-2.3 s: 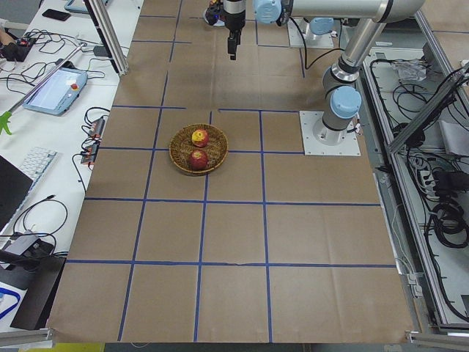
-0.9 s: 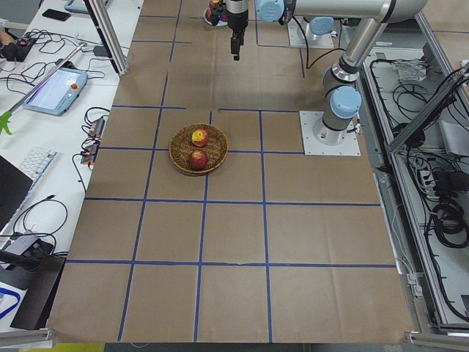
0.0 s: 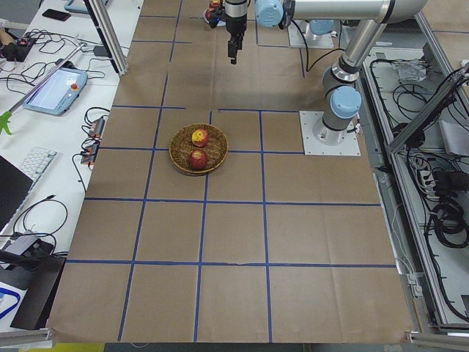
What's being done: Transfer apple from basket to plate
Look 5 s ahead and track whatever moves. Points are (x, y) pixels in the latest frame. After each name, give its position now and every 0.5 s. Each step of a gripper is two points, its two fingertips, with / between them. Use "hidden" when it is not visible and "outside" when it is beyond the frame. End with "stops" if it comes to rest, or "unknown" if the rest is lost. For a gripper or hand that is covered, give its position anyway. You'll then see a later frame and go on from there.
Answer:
red-yellow apple: (200, 138) (200, 138) (200, 138) (200, 138) (200, 138) (200, 138) (201, 132) (203, 109) (205, 85) (207, 69) (212, 66)
robot's left gripper: (234, 64)/(239, 51) (227, 86)/(234, 72) (210, 115)/(219, 101) (196, 133)/(205, 120) (195, 142)/(204, 128) (195, 146)/(203, 132) (195, 145)/(201, 135) (192, 130)/(197, 122) (197, 91)/(200, 83) (207, 72)/(209, 64) (212, 71)/(213, 64)

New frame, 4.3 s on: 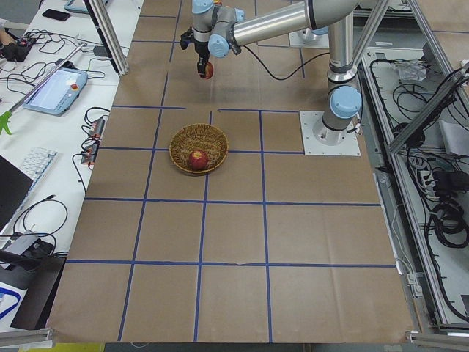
robot's left gripper: (204, 76)/(207, 69) (211, 70)/(213, 63) (211, 71)/(213, 65) (210, 72)/(212, 64) (209, 68)/(212, 57) (214, 52)/(216, 40) (223, 42)/(228, 30) (234, 45)/(238, 32) (234, 48)/(238, 35) stops
robot's right gripper: outside outside outside outside outside outside (216, 2)/outside (208, 27)/(210, 16) (206, 53)/(208, 42) (208, 67)/(210, 56) (212, 72)/(214, 61)

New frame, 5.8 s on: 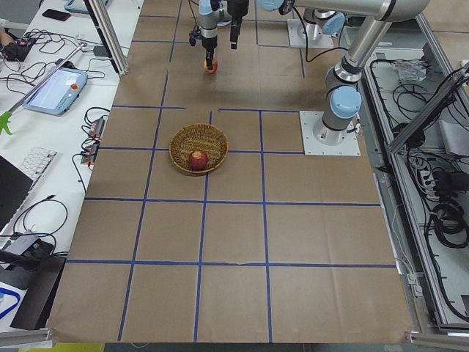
red-yellow apple: (210, 66) (206, 41) (205, 16) hidden hidden hidden hidden hidden hidden hidden hidden
robot's left gripper: (234, 49)/(237, 36) (233, 53)/(235, 40) (233, 54)/(234, 41) (233, 54)/(234, 41) (232, 56)/(233, 42) stops
robot's right gripper: (212, 71)/(213, 64) (206, 51)/(207, 45) (206, 17)/(207, 11) outside outside (219, 3)/outside (219, 4)/outside (217, 1)/outside outside outside outside

